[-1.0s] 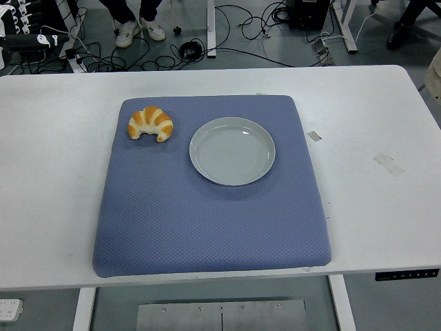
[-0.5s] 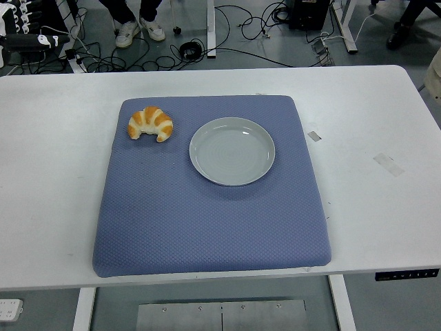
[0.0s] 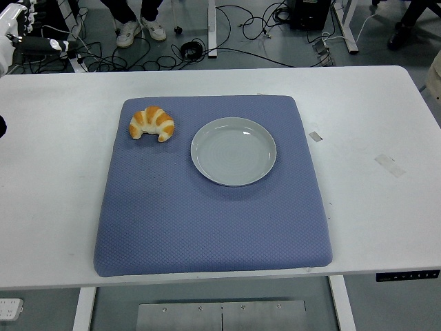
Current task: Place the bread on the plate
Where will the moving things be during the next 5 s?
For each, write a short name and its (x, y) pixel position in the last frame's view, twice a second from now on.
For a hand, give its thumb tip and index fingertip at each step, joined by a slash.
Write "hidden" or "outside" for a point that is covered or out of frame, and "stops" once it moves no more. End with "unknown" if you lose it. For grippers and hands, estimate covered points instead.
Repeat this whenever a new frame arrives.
white and black robot hand: (77, 46)/(45, 10) (113, 67)/(95, 12) (138, 87)/(124, 34) (149, 110)/(141, 58) (154, 119)/(149, 68) (151, 129)/(149, 78) (149, 139)/(152, 89) (144, 135)/(148, 88) (154, 134)/(158, 89) (154, 137)/(160, 98) (154, 137)/(163, 110)

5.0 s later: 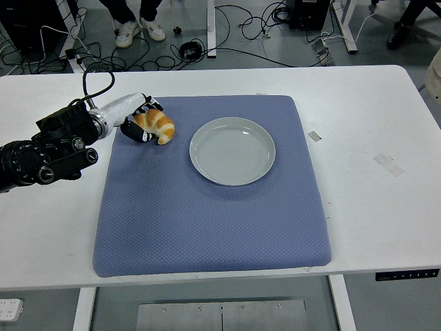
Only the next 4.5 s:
croissant bread: (153, 125) (156, 106) (204, 109) (229, 119) (229, 129) (228, 137) (226, 140) stops
white and black robot hand: (154, 137)/(163, 110) (157, 116)/(165, 90) (204, 119)/(216, 93) (228, 129)/(242, 104) (227, 139)/(242, 114) (227, 146)/(241, 122) (232, 155)/(252, 104) (214, 91)/(219, 28) (143, 54)/(123, 5) (113, 48)/(85, 5)

